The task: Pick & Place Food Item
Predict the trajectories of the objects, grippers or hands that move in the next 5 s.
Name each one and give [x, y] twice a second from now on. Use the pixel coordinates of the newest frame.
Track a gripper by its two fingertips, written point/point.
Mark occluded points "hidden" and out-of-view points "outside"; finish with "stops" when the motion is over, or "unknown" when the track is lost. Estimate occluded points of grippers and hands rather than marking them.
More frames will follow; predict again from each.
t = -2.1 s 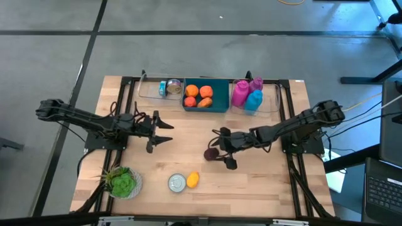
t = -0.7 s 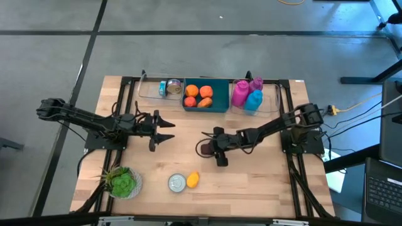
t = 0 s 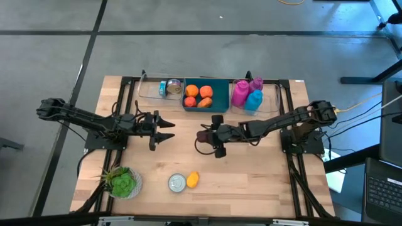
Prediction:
dark purple fruit: [203, 136] [197, 130] [198, 132] [199, 133] [200, 134] [200, 134] [199, 137] [194, 127] [197, 105] [206, 100] [213, 96]
robot's left gripper: [176, 126]/[175, 134] [177, 119]/[179, 124] [194, 124]/[195, 131] [207, 136]/[208, 144] [207, 139]/[207, 146] [207, 137]/[207, 144] [204, 135]/[204, 142] [199, 122]/[200, 131] [201, 101]/[203, 109] [212, 91]/[214, 99] [218, 90]/[220, 97]
robot's right gripper: [205, 141]/[205, 132] [198, 134]/[198, 125] [199, 137]/[199, 128] [202, 138]/[201, 129] [202, 139]/[202, 130] [202, 137]/[202, 126] [207, 129]/[209, 118] [218, 126]/[219, 114] [217, 128]/[220, 117] [219, 133]/[221, 122] [224, 140]/[226, 130]

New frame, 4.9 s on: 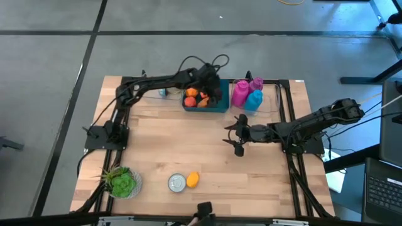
dark purple fruit: [212, 95] [215, 98] [217, 100] [218, 101] stops
robot's left gripper: [218, 91]/[220, 98] [218, 94]/[219, 101] [218, 98]/[219, 105] [218, 97]/[218, 104] [218, 95]/[219, 105] [220, 86]/[221, 98] [210, 91]/[212, 103] [210, 96]/[211, 109] [194, 101]/[195, 115] [177, 116]/[177, 129] [175, 123]/[174, 135]

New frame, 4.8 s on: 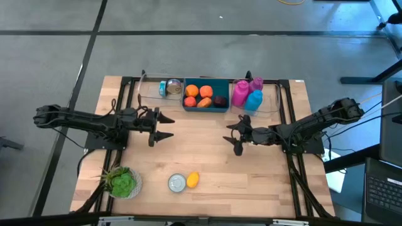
robot's left gripper: [175, 122]/[174, 134] [175, 119]/[174, 131] [174, 117]/[174, 130] [173, 139]/[168, 150] [171, 145]/[168, 157] [177, 153]/[174, 166] [184, 164]/[181, 176] [183, 164]/[180, 177] stops
robot's right gripper: [223, 137]/[227, 128] [223, 132]/[227, 123] [215, 136]/[218, 126] [211, 139]/[212, 128] [209, 138]/[211, 128] [207, 141]/[208, 130] [202, 164]/[200, 153] [197, 183]/[194, 171] [194, 187]/[191, 175] [197, 191]/[194, 179] [198, 188]/[195, 177]

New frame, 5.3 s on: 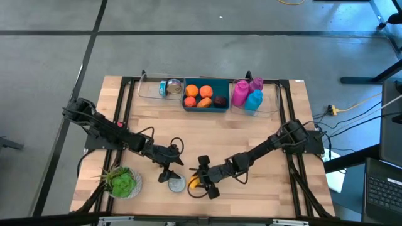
yellow lemon: [195, 181] [195, 174] [199, 168] [205, 157] [207, 145] [206, 138] [206, 136] [206, 136] stops
robot's left gripper: [182, 167]/[179, 179] [182, 167]/[179, 180] [182, 167]/[179, 179] [190, 160]/[187, 172] [201, 140]/[199, 150] [205, 136]/[204, 147] [205, 132]/[205, 143] [205, 132]/[205, 143] stops
robot's right gripper: [197, 183]/[195, 174] [197, 176]/[196, 169] [201, 169]/[201, 162] [205, 161]/[205, 154] [206, 149]/[207, 142] [205, 142]/[206, 135] [205, 140]/[206, 133] [205, 141]/[205, 134] [204, 142]/[205, 135] [203, 144]/[205, 134] [208, 145]/[211, 130]

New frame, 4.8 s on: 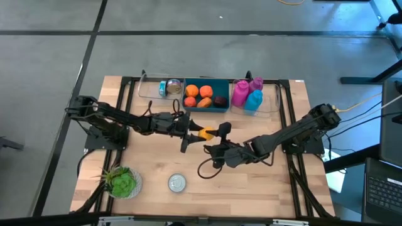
yellow lemon: [207, 134] [200, 133] [193, 129] [193, 128] [198, 127] [204, 126] [207, 125] [207, 126] [207, 125] [209, 124] [216, 109]
robot's left gripper: [206, 132]/[205, 139] [199, 130]/[199, 137] [192, 126]/[192, 134] [192, 126]/[192, 133] [196, 125]/[196, 132] [204, 124]/[203, 130] [206, 125]/[205, 131] [206, 125]/[205, 132] [206, 123]/[206, 133] [200, 127]/[200, 141] [189, 119]/[190, 134]
robot's right gripper: [204, 145]/[206, 132] [214, 143]/[219, 127] [209, 144]/[212, 129] [211, 136]/[211, 124] [207, 133]/[206, 123] [206, 131]/[205, 121] [206, 130]/[206, 121] [206, 128]/[206, 123] [206, 129]/[206, 123] [207, 127]/[207, 121] [217, 115]/[219, 109]

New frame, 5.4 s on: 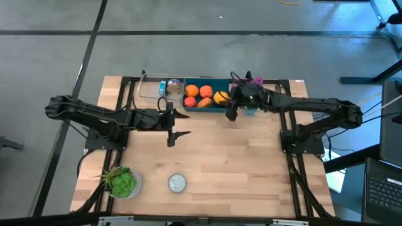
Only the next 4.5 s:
yellow lemon: [222, 97] [218, 90] [219, 86] [220, 87] [220, 89] stops
robot's left gripper: [190, 118]/[191, 131] [189, 117]/[190, 130] [190, 119]/[190, 132] [189, 119]/[190, 132] [189, 119]/[190, 132] [189, 119]/[190, 132] [189, 119]/[190, 132] [187, 116]/[189, 129] [182, 111]/[185, 124] [180, 106]/[183, 119]
robot's right gripper: [220, 102]/[223, 96] [217, 93]/[220, 87] [218, 89]/[221, 83] [220, 91]/[222, 86] [220, 93]/[222, 88] [219, 94]/[222, 87] [220, 93]/[224, 83] [205, 80]/[209, 69] [214, 91]/[218, 79] [222, 128]/[224, 117]

